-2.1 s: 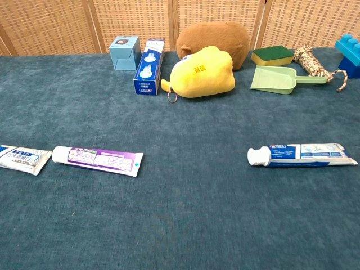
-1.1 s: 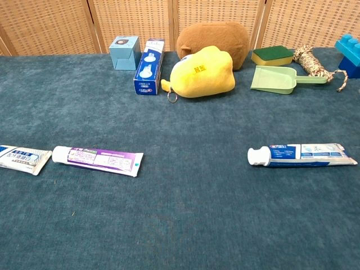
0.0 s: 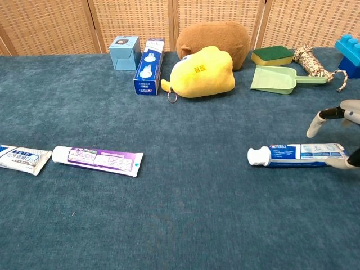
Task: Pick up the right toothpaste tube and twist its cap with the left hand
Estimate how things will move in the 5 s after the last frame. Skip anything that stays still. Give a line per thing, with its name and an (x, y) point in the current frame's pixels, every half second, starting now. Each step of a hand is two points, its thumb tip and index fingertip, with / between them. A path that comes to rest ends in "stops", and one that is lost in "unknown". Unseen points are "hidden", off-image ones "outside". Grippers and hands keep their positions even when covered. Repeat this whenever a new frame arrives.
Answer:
blue and white toothpaste tube: (301, 156) (301, 156) (294, 155) (289, 153) (289, 141) (280, 127) (265, 115) (250, 106) (250, 103) (246, 100) (247, 98)
left robot hand: outside outside outside outside outside outside (71, 92)/(101, 60) (129, 92)/(156, 68) (160, 87)/(184, 68) (172, 88)/(194, 70) (177, 87)/(194, 68)
right robot hand: (327, 161)/(309, 136) (319, 166)/(304, 142) (308, 163)/(298, 144) (299, 157)/(295, 142) (298, 143)/(298, 128) (292, 128)/(291, 113) (278, 117)/(277, 101) (264, 108)/(265, 93) (265, 105)/(265, 90) (263, 103)/(264, 87) (264, 101)/(265, 85)

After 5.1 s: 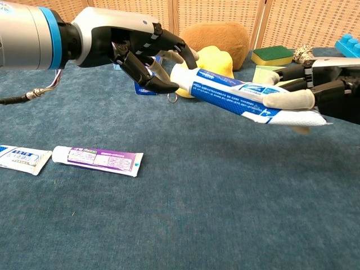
blue and white toothpaste tube: (247, 97) (250, 96) (251, 90) (251, 87) (258, 83) (261, 77) (265, 78) (289, 94) (301, 123) (307, 140) (305, 142)
left robot hand: (178, 87)/(193, 68) (182, 83)/(194, 67) (182, 79)/(191, 65) (182, 79)/(191, 64) (179, 78)/(180, 66) (181, 74)/(183, 67) (158, 58)/(169, 47) (82, 7)/(93, 0) outside outside outside
right robot hand: (264, 100)/(265, 85) (267, 100)/(269, 84) (271, 90)/(273, 76) (272, 85)/(274, 73) (277, 80)/(284, 69) (279, 73)/(289, 64) (282, 72)/(291, 63) (306, 88)/(310, 77) (320, 108)/(316, 99) (336, 94)/(317, 92) outside

